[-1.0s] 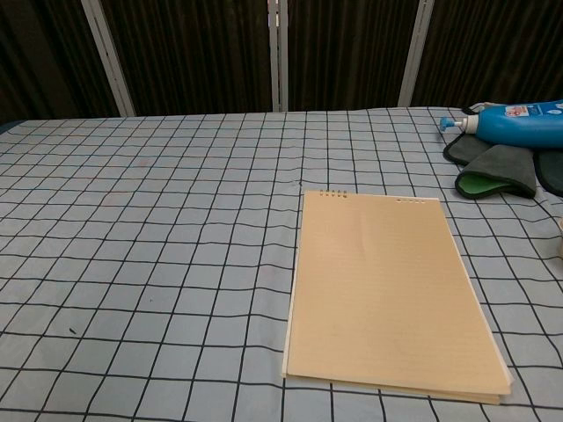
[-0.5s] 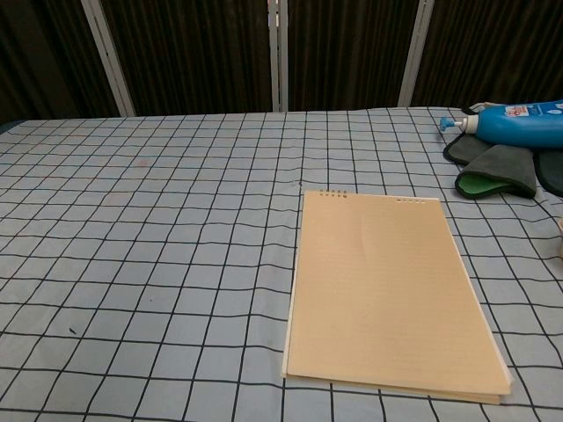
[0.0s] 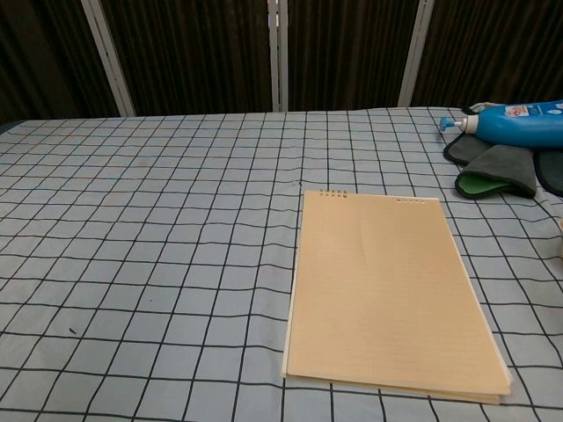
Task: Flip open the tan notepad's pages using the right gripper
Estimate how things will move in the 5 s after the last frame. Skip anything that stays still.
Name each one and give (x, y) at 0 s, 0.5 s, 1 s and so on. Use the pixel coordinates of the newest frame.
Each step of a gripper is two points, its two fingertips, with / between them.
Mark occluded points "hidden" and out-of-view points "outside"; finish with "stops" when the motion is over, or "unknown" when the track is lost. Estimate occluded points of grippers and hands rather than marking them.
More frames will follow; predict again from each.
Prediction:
tan spiral notepad: (386, 295) (386, 295) (386, 295) (385, 294) (382, 289) (377, 278) (384, 289) (415, 341) (454, 331) (500, 257) (485, 200)
right gripper: outside (499, 275)/(561, 400) (468, 283)/(529, 400) (450, 282)/(504, 398) (438, 279)/(486, 385) (434, 261)/(482, 341) (434, 245)/(470, 306) (489, 258)/(502, 266) (532, 223)/(543, 232) (556, 128)/(560, 141) (513, 65)/(520, 69)

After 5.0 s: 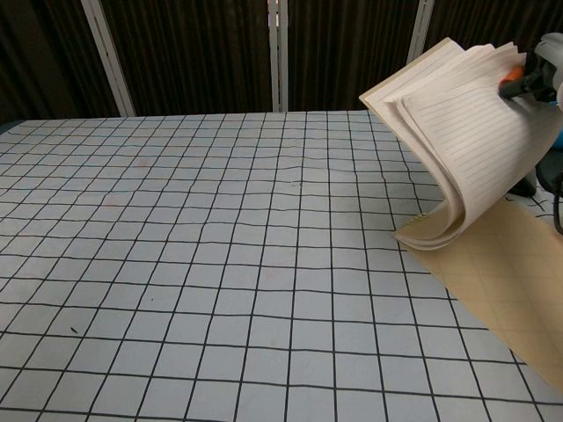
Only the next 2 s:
tan spiral notepad: (485, 200) (459, 193) (455, 195) (450, 216) (449, 222)
right gripper: (513, 65)/(520, 69) (449, 48)/(455, 51) (423, 56)/(428, 60) (397, 69)/(380, 106) (396, 59)/(379, 110)

